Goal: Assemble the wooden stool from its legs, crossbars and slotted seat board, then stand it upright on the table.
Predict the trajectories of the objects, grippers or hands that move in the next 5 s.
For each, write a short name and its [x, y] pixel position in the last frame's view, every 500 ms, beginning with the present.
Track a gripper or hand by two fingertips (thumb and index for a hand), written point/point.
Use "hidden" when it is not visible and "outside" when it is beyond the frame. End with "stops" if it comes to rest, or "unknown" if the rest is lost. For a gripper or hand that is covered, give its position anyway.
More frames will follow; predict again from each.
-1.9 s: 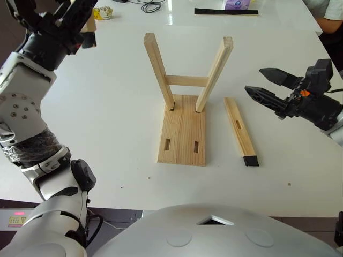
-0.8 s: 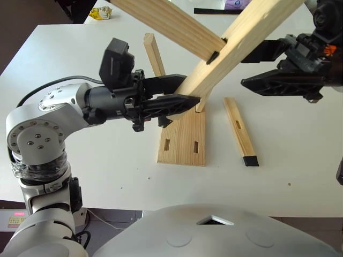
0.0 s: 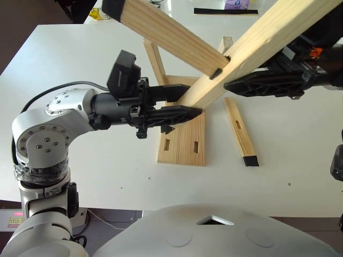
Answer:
wooden seat board with two legs and crossbar: [183, 107] [183, 107] [183, 107] [183, 107] [183, 107] [183, 107] [183, 107] [179, 109] [175, 110] [172, 111] [174, 113]
wooden leg with attached crossbar: [233, 50] [233, 52] [237, 56] [232, 77] [227, 98] [222, 119] [219, 121] [212, 126] [205, 131] [200, 136] [200, 141]
left gripper: [193, 87]/[203, 111] [193, 89]/[202, 112] [187, 90]/[192, 116] [172, 92]/[180, 117] [158, 93]/[167, 119] [143, 95]/[155, 120] [143, 92]/[155, 118] [143, 88]/[155, 114] [143, 85]/[155, 111] [143, 82]/[156, 108] [134, 71]/[149, 98]
right gripper: [228, 63]/[223, 86] [228, 66]/[220, 86] [229, 68]/[223, 88] [228, 85]/[221, 104] [226, 102]/[219, 119] [224, 119]/[218, 134] [221, 122]/[215, 137] [215, 126]/[209, 141] [209, 131]/[204, 145] [205, 134]/[202, 151] [228, 125]/[221, 148]

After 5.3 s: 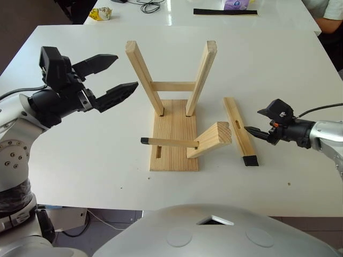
slotted wooden leg with black tip: [241, 131] [241, 131] [242, 124] [249, 86] [255, 49] [254, 21] [219, 30] [201, 39] [185, 46] [174, 47] [172, 50]
left gripper: [118, 57]/[138, 82] [121, 64]/[142, 88] [120, 64]/[142, 87] [108, 41]/[134, 62] [97, 18]/[125, 38] [99, 1]/[128, 21] [155, 4]/[175, 36] [185, 9]/[201, 49] [196, 19]/[204, 63] [198, 36]/[201, 60] [201, 43]/[204, 66]
right gripper: [257, 112]/[244, 127] [254, 121]/[240, 133] [252, 122]/[238, 130] [255, 87]/[243, 96] [259, 53]/[247, 61] [256, 28]/[246, 37] [230, 39]/[222, 58] [219, 55]/[213, 80] [215, 71]/[211, 96] [215, 76]/[212, 101] [215, 79]/[213, 104]

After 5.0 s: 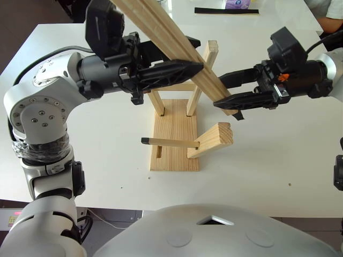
wooden leg with attached crossbar: [200, 141] [200, 141] [200, 141] [200, 141] [200, 141] [200, 141] [200, 141] [200, 141] [204, 139] [210, 137] [212, 135]
slotted wooden leg with black tip: [172, 50] [171, 54] [169, 39] [153, 30] [139, 60] [125, 91] [111, 121] [119, 132] [124, 135] [129, 139] [131, 145]
left gripper: [201, 43]/[204, 66] [200, 48]/[203, 70] [189, 26]/[195, 47] [154, 7]/[163, 25] [146, 42]/[152, 61] [138, 77]/[141, 97] [129, 112]/[131, 133] [136, 123]/[136, 144] [141, 127]/[141, 147] [145, 130]/[147, 150] [147, 135]/[149, 155]
right gripper: [215, 79]/[213, 104] [214, 82]/[212, 106] [226, 60]/[230, 89] outside outside outside [253, 108]/[250, 133] [251, 114]/[249, 140] [249, 118]/[247, 144] stops
person's hand: outside outside outside outside outside outside [316, 17]/[314, 21] [324, 26]/[319, 31] [330, 32]/[324, 38] [335, 35]/[331, 41] [335, 34]/[332, 39]

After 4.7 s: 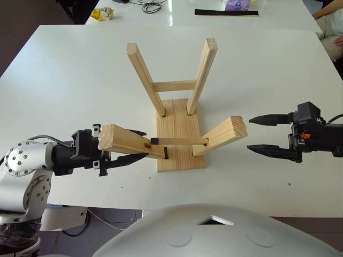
wooden seat board with two legs and crossbar: [177, 112] [178, 110] [178, 108] [175, 109] [173, 112] [171, 114] [170, 115] stops
wooden leg with attached crossbar: [211, 137] [213, 133] [212, 130] [208, 132] [205, 137] [201, 141] [199, 142] [198, 142] [201, 142] [202, 142] [203, 144]
slotted wooden leg with black tip: [131, 144] [131, 146] [127, 146] [123, 141] [120, 140] [117, 141] [117, 138] [116, 136] [117, 135] [120, 140] [118, 146]
left gripper: [147, 134]/[149, 154] [147, 135]/[149, 156] [142, 135]/[143, 155] [139, 132]/[141, 151] [137, 132]/[138, 151] [136, 133]/[134, 153] [135, 132]/[133, 151] [134, 130]/[133, 148] [135, 129]/[134, 149] [138, 134]/[137, 153] [137, 138]/[136, 158]
person's hand: [338, 37]/[334, 42] [333, 32]/[330, 36] [318, 26]/[317, 34] outside outside outside outside outside outside outside outside

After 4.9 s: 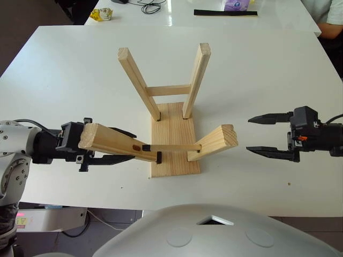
wooden seat board with two legs and crossbar: [171, 117] [170, 119] [174, 116] [172, 114] [174, 112] [177, 109] [178, 109] [178, 108] [178, 108] [176, 108] [173, 109]
wooden leg with attached crossbar: [203, 143] [202, 147] [206, 140] [202, 136] [205, 131] [212, 125] [213, 124] [215, 123] [215, 123] [212, 124] [207, 127]
slotted wooden leg with black tip: [118, 145] [118, 149] [127, 144] [127, 137] [124, 136] [128, 132] [134, 134] [138, 134] [138, 131] [136, 135] [132, 135]
left gripper: [137, 137]/[136, 156] [138, 142]/[136, 162] [144, 136]/[143, 156] [142, 130]/[143, 149] [139, 129]/[141, 147] [142, 125]/[144, 143] [147, 128]/[149, 145] [151, 127]/[153, 144] [151, 124]/[154, 141] [150, 128]/[152, 146] [146, 128]/[148, 146]
right gripper: [248, 120]/[246, 148] [248, 119]/[245, 146] [244, 122]/[243, 149] [243, 126]/[240, 152] [243, 127]/[240, 154] [245, 126]/[242, 153] stops

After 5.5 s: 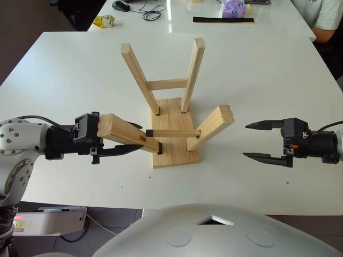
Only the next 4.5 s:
wooden seat board with two legs and crossbar: [170, 110] [169, 109] [172, 109] [173, 108] [172, 109] [171, 110] [170, 110] [173, 109] [178, 105] [181, 100]
wooden leg with attached crossbar: [202, 129] [199, 128] [205, 126] [206, 126] [205, 127] [203, 129] [202, 130] [204, 128] [208, 123] [211, 116]
slotted wooden leg with black tip: [128, 134] [124, 126] [131, 128] [131, 132] [130, 137] [130, 135] [132, 132] [137, 131] [144, 125] [150, 120]
left gripper: [143, 127]/[144, 146] [138, 120]/[140, 138] [145, 123]/[147, 140] [144, 125]/[147, 143] [144, 130]/[146, 148] [144, 129]/[145, 146] [146, 127]/[146, 144] [150, 126]/[150, 142] [156, 121]/[156, 137] [161, 116]/[162, 131]
right gripper: [245, 127]/[243, 154] [245, 127]/[242, 154] [245, 127]/[243, 154] [245, 127]/[244, 153] [245, 127]/[244, 153] [244, 127]/[242, 154] [241, 126]/[239, 154] [234, 123]/[232, 150] [229, 116]/[225, 145] [225, 116]/[221, 144]

